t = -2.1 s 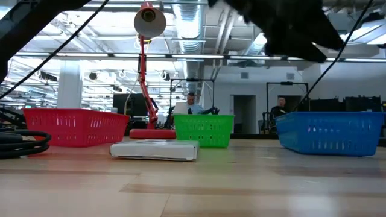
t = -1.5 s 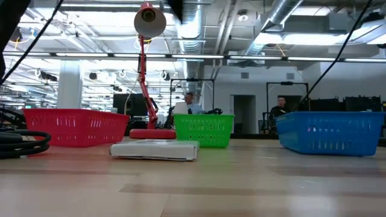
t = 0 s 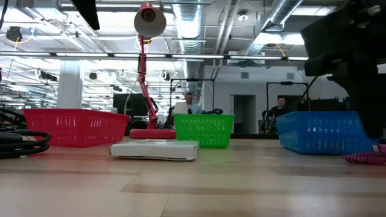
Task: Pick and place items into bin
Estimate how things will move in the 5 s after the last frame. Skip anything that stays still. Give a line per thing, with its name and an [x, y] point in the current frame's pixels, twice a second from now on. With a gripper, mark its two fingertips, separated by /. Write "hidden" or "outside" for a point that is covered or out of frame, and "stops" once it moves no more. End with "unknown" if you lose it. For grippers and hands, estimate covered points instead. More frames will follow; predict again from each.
pink braided cable: [369, 157] [360, 155] [346, 152] [262, 110] [208, 96] [200, 116] hidden hidden hidden hidden hidden
robot's left gripper: [97, 31]/[99, 31] [97, 31]/[98, 30] [102, 30]/[103, 28] [103, 30]/[105, 27] [101, 29]/[102, 25] [99, 25]/[98, 19] [88, 34]/[86, 27] [36, 77]/[23, 56] [15, 102]/[5, 76] outside outside
robot's right gripper: outside/[378, 138] outside/[373, 159] [355, 163]/[350, 161] [211, 67]/[212, 67] [196, 89]/[198, 89] [194, 99]/[200, 101] [180, 47]/[185, 52] outside/[188, 5] outside/[188, 4] outside/[188, 5] [184, 1]/[188, 8]

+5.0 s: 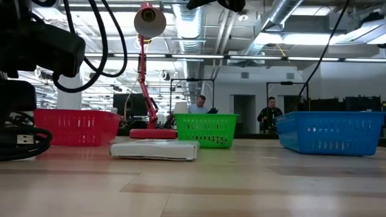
coiled black USB cable: [18, 143] [17, 145] [14, 148] [41, 88] [162, 72] [200, 101] [206, 128] [205, 133] stops
robot's left gripper: outside outside outside [24, 81]/[20, 79] [172, 68]/[172, 68] [204, 100]/[206, 99] [213, 118]/[216, 117] [208, 115]/[215, 115] [173, 14]/[175, 12] outside [108, 28]/[107, 27]
robot's right gripper: [184, 1]/[188, 8] [184, 2]/[188, 9] [185, 3]/[189, 10] [201, 4]/[204, 11] [276, 10]/[279, 14] outside [324, 6]/[326, 11] [320, 7]/[323, 12] [309, 6]/[312, 10] [228, 3]/[232, 11] [147, 90]/[156, 95]

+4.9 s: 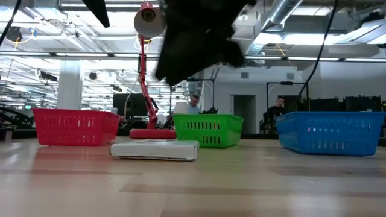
white and green Acer box: [154, 149] [154, 149] [154, 149] [187, 153] [220, 156] [246, 159] [245, 159] [248, 161] [219, 163] [181, 161] [153, 157]
robot's left gripper: [109, 27]/[108, 26] [107, 28]/[106, 27] [107, 28]/[106, 27] [107, 28]/[106, 27] [115, 24]/[115, 21] [132, 13]/[133, 6] [155, 56]/[156, 47] [142, 78]/[143, 66] [151, 64]/[152, 50] [141, 80]/[141, 69] [140, 81]/[141, 70]
robot's right gripper: [161, 78]/[170, 83] [145, 119]/[155, 124] [158, 123]/[168, 125] [178, 145]/[187, 147] [271, 146]/[260, 141] [260, 70]/[253, 76] [263, 150]/[260, 145] [277, 176]/[271, 169] [198, 152]/[198, 147] [143, 107]/[148, 111] [245, 155]/[244, 148]

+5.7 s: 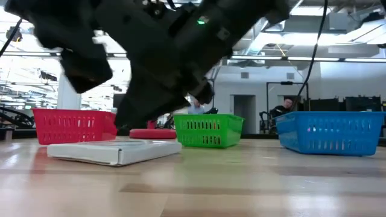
white and green Acer box: [115, 152] [112, 150] [112, 150] [112, 150] [113, 151] [113, 150] [112, 149] [112, 150] [96, 153] [80, 154] [71, 152]
robot's left gripper: [110, 74]/[103, 57] [80, 56]/[74, 45] [73, 54]/[68, 45] [69, 67]/[63, 58] [84, 79]/[75, 68] [87, 79]/[79, 67] [85, 80]/[78, 68] [118, 135]/[115, 131] [91, 151]/[84, 146] [40, 148]/[21, 147] [23, 104]/[11, 102]
robot's right gripper: [118, 122]/[127, 124] [117, 121]/[127, 123] [126, 124]/[136, 126] [96, 101]/[108, 108] [134, 143]/[141, 145] [148, 146]/[149, 146] [121, 128]/[121, 128] [157, 132]/[157, 132] [160, 136]/[160, 136] [140, 129]/[140, 129] [145, 125]/[145, 125]

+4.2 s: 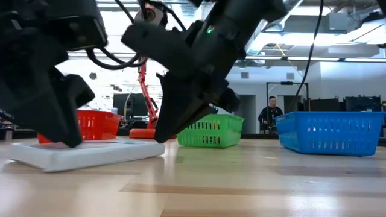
white and green Acer box: [86, 154] [76, 153] [67, 152] [64, 153] [63, 152] [62, 149] [56, 147] [47, 143] [51, 118] [47, 110] [70, 61]
robot's left gripper: [70, 149]/[55, 145] [38, 142]/[18, 140] outside [4, 139]/[4, 139] [3, 140]/[3, 140] outside outside outside outside [1, 66]/[1, 66] outside
robot's right gripper: [159, 139]/[159, 139] [135, 120]/[135, 120] [143, 129]/[143, 129] [137, 132]/[137, 132] [136, 124]/[143, 131] [124, 119]/[135, 130] [120, 128]/[132, 141] [83, 123]/[95, 140] [63, 95]/[71, 110] [64, 98]/[67, 104] [73, 52]/[75, 56]

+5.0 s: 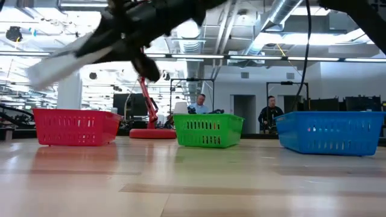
white and green Acer box: [70, 61] [110, 63] [104, 70] [102, 85] [100, 100] [99, 112] [94, 126] stops
red plastic basket: [77, 127] [77, 127] [77, 127] [78, 127] [83, 127] [92, 127] stops
robot's right gripper: [73, 52]/[75, 56] [125, 56]/[126, 58] [118, 68]/[119, 69] [117, 80]/[118, 81] [116, 99]/[118, 101] [112, 82]/[116, 86] [108, 74]/[112, 75] [108, 76]/[110, 77] [117, 107]/[118, 107] [110, 107]/[110, 107] [110, 116]/[110, 116]

